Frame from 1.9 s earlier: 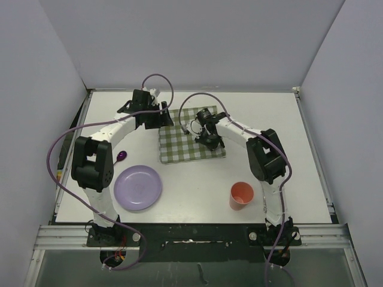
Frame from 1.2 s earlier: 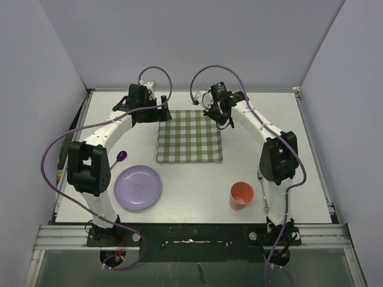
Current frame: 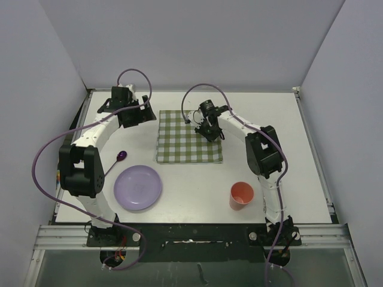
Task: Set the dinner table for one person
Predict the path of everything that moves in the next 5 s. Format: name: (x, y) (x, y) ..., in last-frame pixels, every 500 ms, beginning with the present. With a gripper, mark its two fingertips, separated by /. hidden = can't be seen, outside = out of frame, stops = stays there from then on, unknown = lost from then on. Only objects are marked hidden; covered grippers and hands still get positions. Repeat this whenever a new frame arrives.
green checkered placemat: (190, 136) (194, 142) (199, 143) (201, 144) (202, 144) (202, 144) (202, 144) (202, 145) (200, 146) stops
robot's left gripper: (138, 123)/(155, 118) (138, 125)/(156, 119) (141, 125)/(158, 120) (174, 126)/(175, 126) (183, 140)/(183, 140) (178, 152)/(179, 152) (177, 155)/(177, 155) (173, 167)/(173, 167) (171, 171)/(171, 171) (170, 172)/(171, 172) (170, 164)/(171, 165)
robot's right gripper: (209, 141)/(210, 140) (214, 150)/(215, 149) (225, 150)/(225, 149) (223, 132)/(223, 131) (226, 133)/(227, 132) (228, 129)/(228, 128) (228, 128)/(229, 127) (222, 130)/(223, 128) (222, 134)/(222, 133) stops

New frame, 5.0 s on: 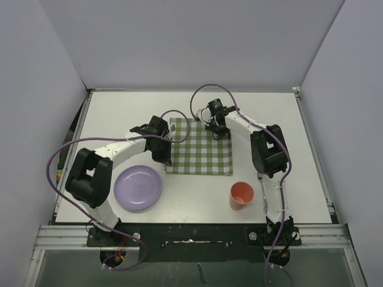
purple plate: (138, 188) (138, 188) (138, 188) (138, 188) (138, 188) (138, 188) (138, 188) (138, 188) (138, 188) (138, 187) (137, 179)
robot's left gripper: (170, 164)/(171, 164) (175, 162)/(175, 162) (175, 162)/(175, 162) (175, 164)/(176, 164) (164, 159)/(183, 160) (149, 126)/(156, 126) (124, 166)/(135, 162) (117, 181)/(126, 174) (109, 189)/(116, 180) (112, 207)/(119, 198) (120, 197)/(121, 196)
robot's right gripper: (222, 135)/(222, 133) (221, 135)/(222, 133) (221, 135)/(222, 134) (221, 135)/(222, 134) (219, 134)/(220, 132) (202, 123)/(206, 115) (207, 138)/(210, 132) (222, 126)/(226, 120) stops

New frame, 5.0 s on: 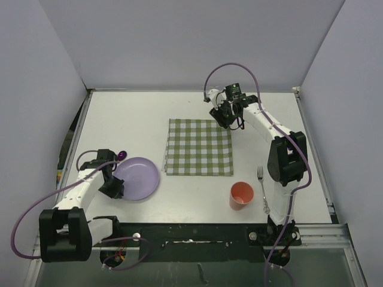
purple plate: (136, 178) (133, 126) (183, 131) (194, 132) (196, 141) (196, 145) stops
robot's left gripper: (120, 197)/(121, 196) (115, 143)/(116, 142) (161, 139)/(163, 138) (173, 139)/(175, 138) (175, 146)/(176, 145) (176, 149)/(177, 149) (177, 149)/(178, 149) (178, 147)/(179, 147) (179, 147)/(180, 147) (173, 147)/(190, 141) (156, 136)/(175, 132)
robot's right gripper: (220, 125)/(224, 120) (217, 127)/(221, 122) (237, 120)/(242, 116) (246, 121)/(251, 117) (246, 121)/(251, 117) (244, 121)/(248, 117) (241, 122)/(245, 118) (240, 124)/(245, 119) (239, 124)/(243, 120) (236, 127)/(241, 121) (243, 127)/(250, 119)

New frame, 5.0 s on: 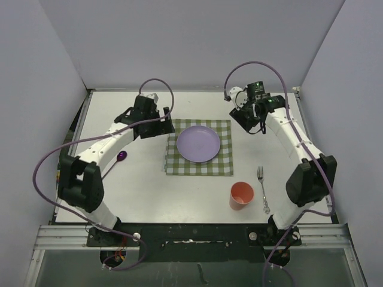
orange cup: (241, 196) (241, 196) (241, 196) (241, 196) (241, 196) (241, 196) (241, 193) (236, 174) (229, 124) (222, 103) (224, 119)
robot's left gripper: (155, 135)/(174, 131) (148, 154)/(167, 148) (147, 159)/(167, 152) (149, 166)/(169, 158) (151, 166)/(171, 159) (153, 167)/(173, 159) (153, 167)/(173, 159) (153, 167)/(173, 160) (153, 162)/(173, 156) stops
robot's right gripper: (244, 128)/(251, 120) (250, 165)/(257, 156) (253, 172)/(260, 161) (252, 187)/(256, 175) (245, 193)/(248, 180) (243, 188)/(247, 176) (243, 187)/(245, 179) (238, 160)/(238, 158) (234, 120)/(235, 119) (227, 95)/(228, 94) (230, 113)/(231, 112)

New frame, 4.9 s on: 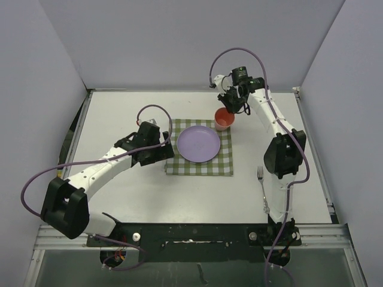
robot's left gripper: (154, 161)/(174, 155) (155, 161)/(174, 154) (156, 162)/(175, 156) (157, 159)/(176, 153) (158, 159)/(176, 153) (158, 159)/(176, 153) (159, 159)/(177, 153) (158, 159)/(177, 152) (158, 159)/(177, 153) (159, 160)/(177, 153) (162, 158)/(177, 152)

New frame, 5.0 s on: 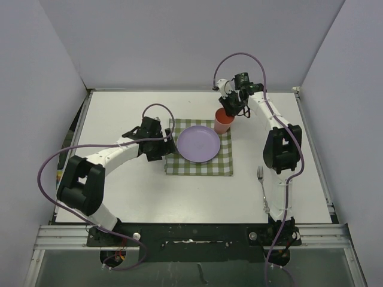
robot's left gripper: (162, 158)/(177, 152) (165, 152)/(181, 147) (164, 153)/(182, 147) (164, 154)/(182, 149) (162, 157)/(180, 152) (137, 152)/(159, 148) (127, 163)/(148, 159) (124, 164)/(146, 158) (124, 153)/(146, 147) (115, 153)/(138, 149) (118, 157)/(140, 152)
robot's right gripper: (228, 115)/(229, 113) (229, 115)/(230, 114) (228, 119)/(232, 113) (226, 117)/(232, 111) (226, 100)/(233, 93) (258, 152)/(262, 147) (268, 177)/(273, 171) (272, 172)/(277, 167) (282, 161)/(287, 157) (280, 167)/(285, 163) (279, 169)/(282, 166)

